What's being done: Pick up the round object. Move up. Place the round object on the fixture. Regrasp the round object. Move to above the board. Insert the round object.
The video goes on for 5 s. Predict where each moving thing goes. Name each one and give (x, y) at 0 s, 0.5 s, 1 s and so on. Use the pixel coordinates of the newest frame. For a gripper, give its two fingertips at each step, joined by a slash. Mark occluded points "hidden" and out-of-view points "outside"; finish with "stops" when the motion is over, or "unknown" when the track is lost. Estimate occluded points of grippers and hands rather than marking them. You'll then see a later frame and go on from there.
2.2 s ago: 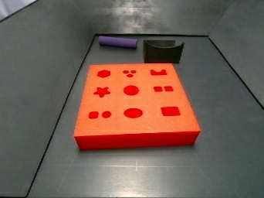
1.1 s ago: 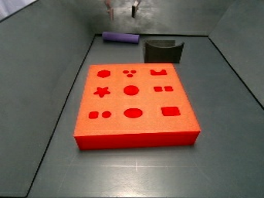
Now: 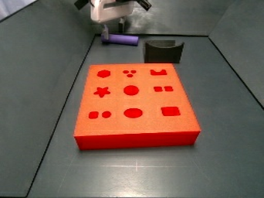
purple cylinder: (120, 40) (119, 41) (119, 41) (118, 41) (119, 38) (120, 30) (120, 22) hidden hidden hidden (138, 4)
gripper: (121, 33)/(109, 39) (124, 41)/(112, 47) (121, 43)/(115, 45) (120, 43)/(114, 45) (121, 41)/(116, 44) (122, 32)/(116, 34) (122, 25)/(116, 27) (122, 16)/(116, 18) (122, 5)/(115, 7) outside (137, 5)/(126, 7)

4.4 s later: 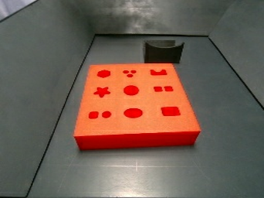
purple cylinder: hidden hidden (143, 3) (155, 2) (167, 1) (167, 1) (167, 6) (166, 26) (165, 42) stops
gripper: outside (133, 3)/(123, 5) (149, 10)/(137, 12) (162, 14)/(149, 15) (172, 6)/(159, 7) (175, 5)/(162, 6) (174, 12)/(161, 13) (171, 34)/(160, 34) (171, 47)/(160, 47) (177, 47)/(153, 47) (182, 30)/(156, 30)

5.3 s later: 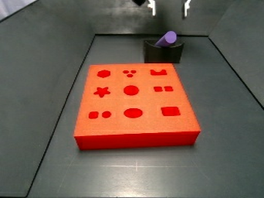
purple cylinder: (164, 43) (164, 43) (164, 43) (164, 43) (164, 43) (164, 43) (164, 43) (164, 43) (164, 43) (164, 42) (167, 33)
gripper: (184, 19)/(157, 18) (194, 2)/outside outside outside outside outside outside outside (186, 10)/(156, 8) (181, 32)/(155, 32) (173, 43)/(161, 43)

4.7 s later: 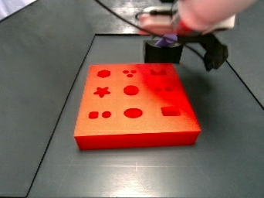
purple cylinder: (164, 42) (169, 27) (174, 12) (163, 4) (140, 1) (133, 2) (132, 10) (132, 21) (133, 39) (133, 58) (133, 69)
gripper: (180, 39)/(154, 40) (175, 38)/(163, 38) (183, 17)/(169, 17) outside outside outside outside outside (145, 37)/(125, 35) (146, 47)/(126, 45) (144, 70)/(126, 69)

